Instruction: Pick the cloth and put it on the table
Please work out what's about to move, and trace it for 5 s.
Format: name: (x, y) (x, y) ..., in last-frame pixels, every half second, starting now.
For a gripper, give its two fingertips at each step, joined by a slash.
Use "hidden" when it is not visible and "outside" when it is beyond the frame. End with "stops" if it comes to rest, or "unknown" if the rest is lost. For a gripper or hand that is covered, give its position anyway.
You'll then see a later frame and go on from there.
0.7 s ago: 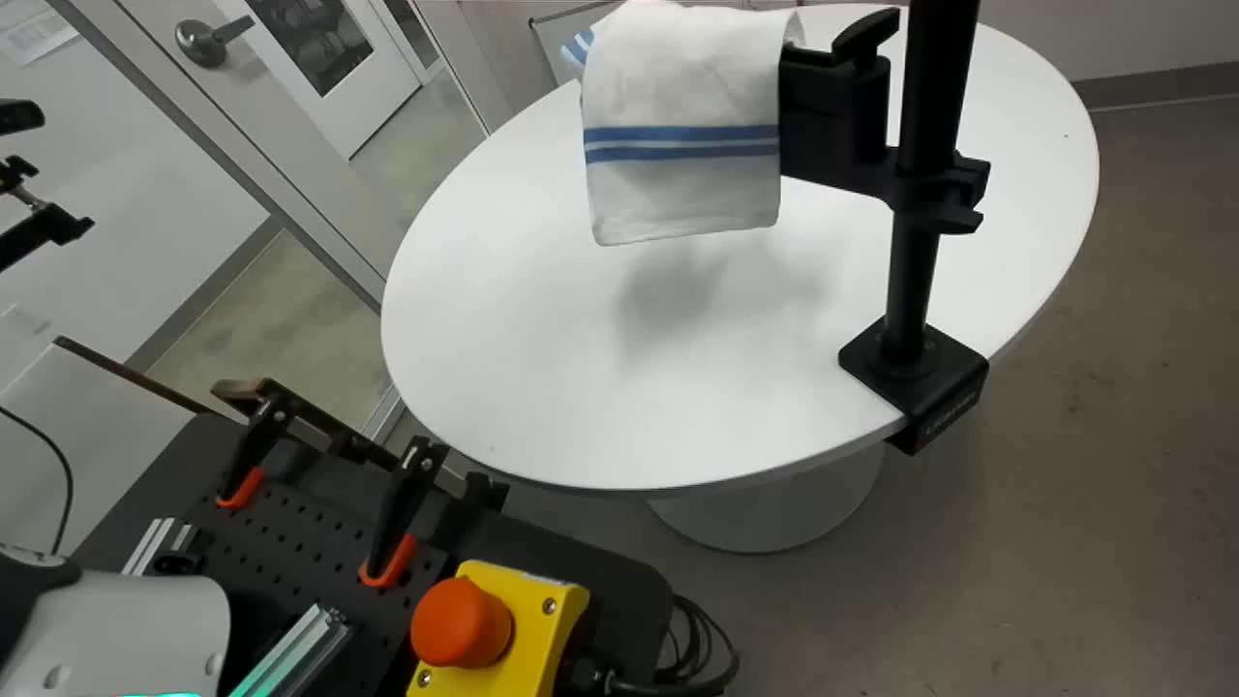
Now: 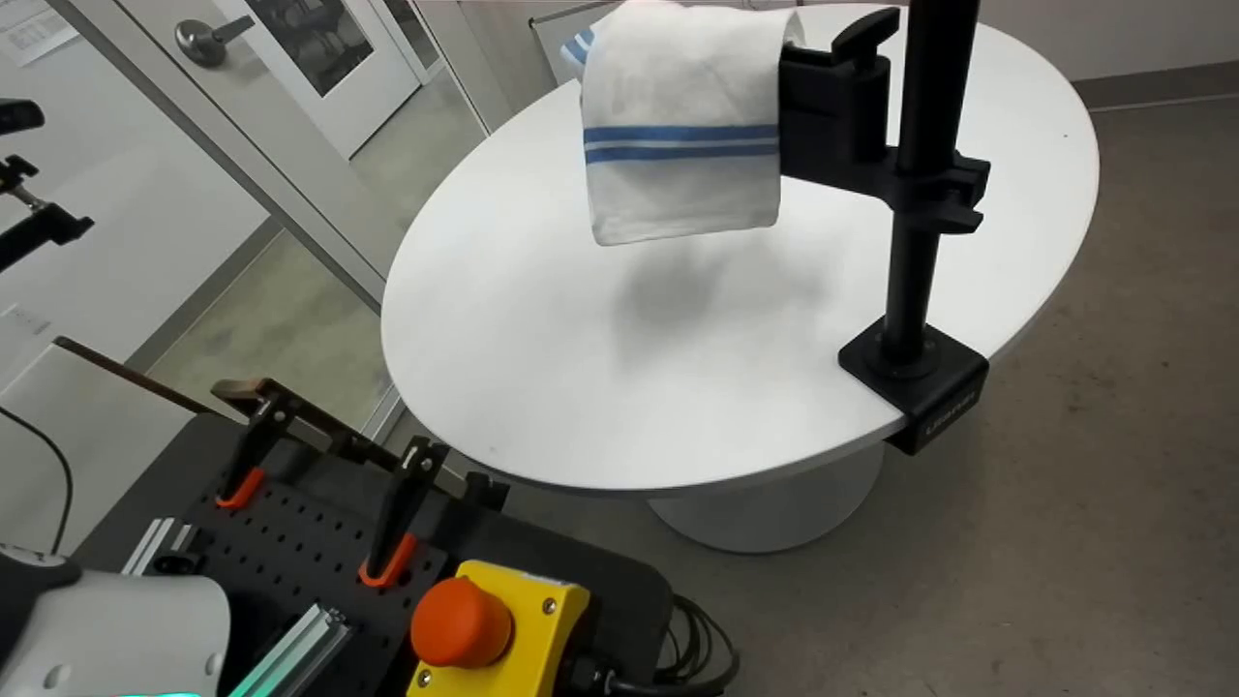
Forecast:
white cloth with blue stripes: (681, 120) (681, 120) (681, 120) (681, 120) (681, 120) (682, 121) (687, 127) (688, 132) (677, 128) (626, 98) (541, 77)
gripper: outside outside outside outside outside/(605, 7) outside/(601, 27) (678, 19)/(595, 46) (661, 39)/(612, 54) (640, 43)/(633, 45) (605, 30)/(600, 31) outside

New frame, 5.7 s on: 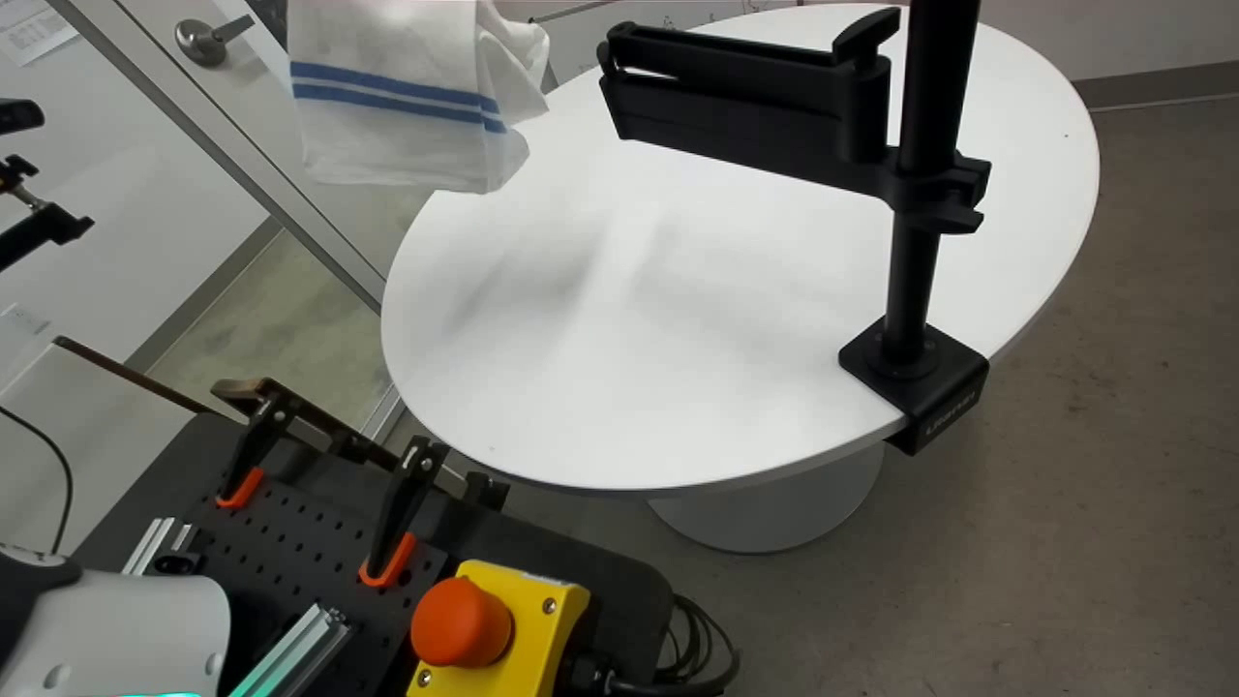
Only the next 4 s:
white cloth with blue stripes: (410, 81) (428, 120) (486, 188) (524, 218) (550, 259) (568, 285) (584, 288) stops
gripper: outside (374, 20)/(369, 22) (436, 108)/(432, 109) (477, 150)/(473, 151) (504, 196)/(500, 197) (528, 226)/(524, 227) (551, 239)/(548, 240) (572, 236)/(547, 241) (566, 209)/(521, 213)

